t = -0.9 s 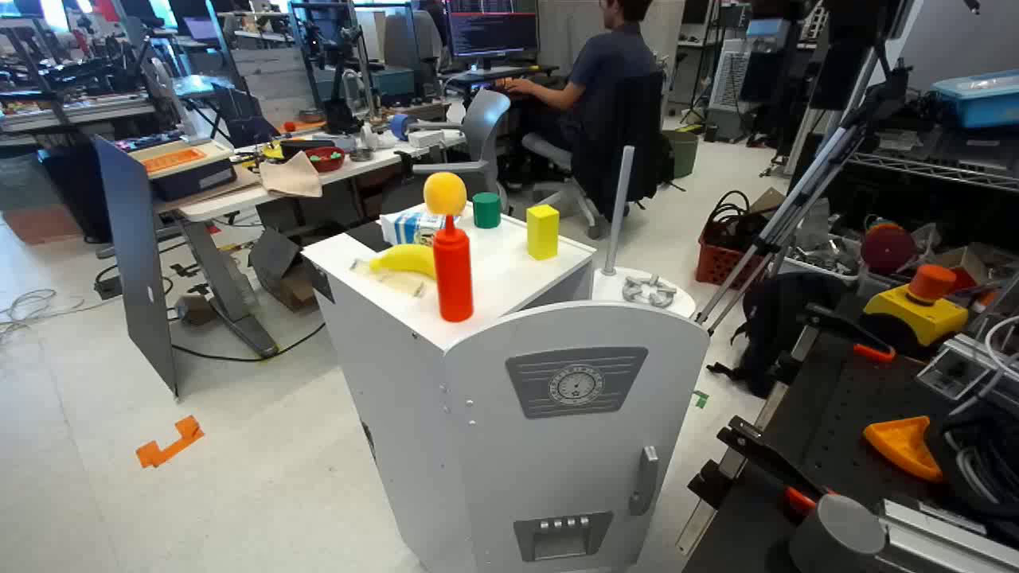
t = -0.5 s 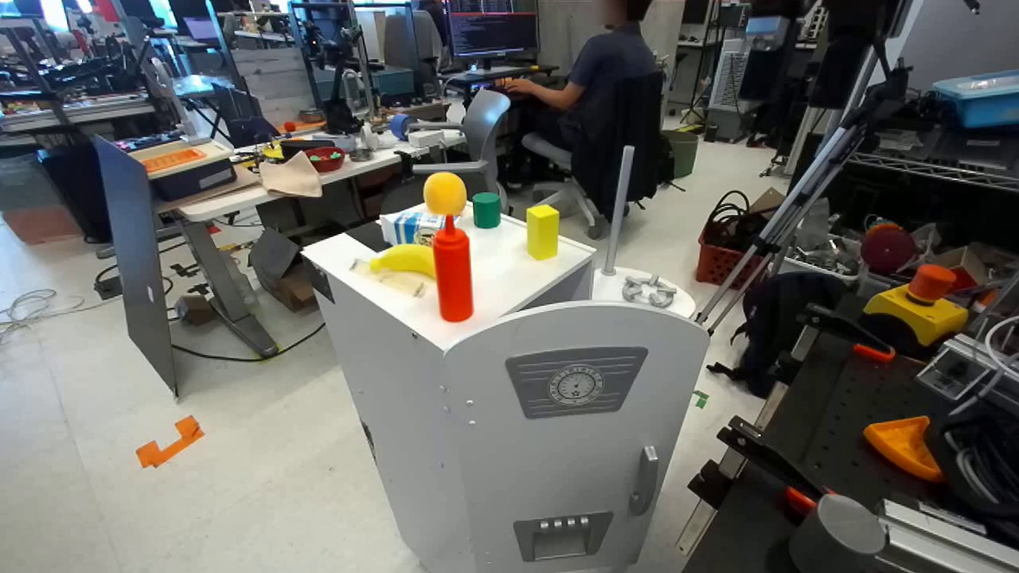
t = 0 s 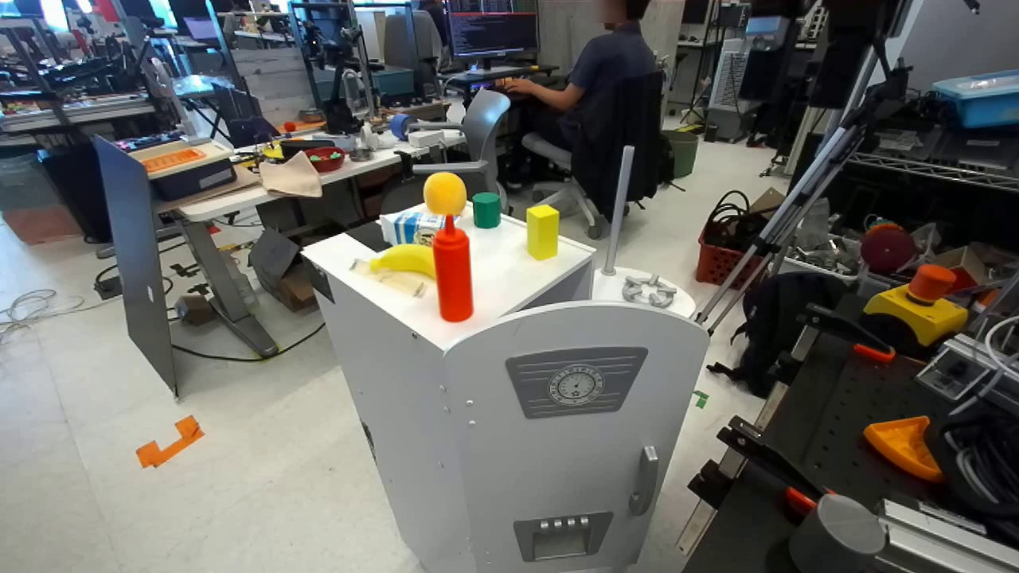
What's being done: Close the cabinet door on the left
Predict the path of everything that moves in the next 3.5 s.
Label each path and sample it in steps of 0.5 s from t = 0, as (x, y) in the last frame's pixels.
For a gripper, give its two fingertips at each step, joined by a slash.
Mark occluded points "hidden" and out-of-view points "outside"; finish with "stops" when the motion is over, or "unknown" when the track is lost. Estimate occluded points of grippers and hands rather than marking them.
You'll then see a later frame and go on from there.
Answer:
gray toy fridge door: (568, 435) (568, 435) (568, 435) (568, 435) (568, 435) (557, 424) (542, 411) (527, 398)
gripper: (827, 106)/(763, 101) (829, 115)/(767, 113) (818, 188)/(746, 206) (794, 251)/(712, 288) (777, 280)/(696, 324) (741, 289)/(664, 332) (721, 255)/(649, 296) (715, 236)/(644, 280)

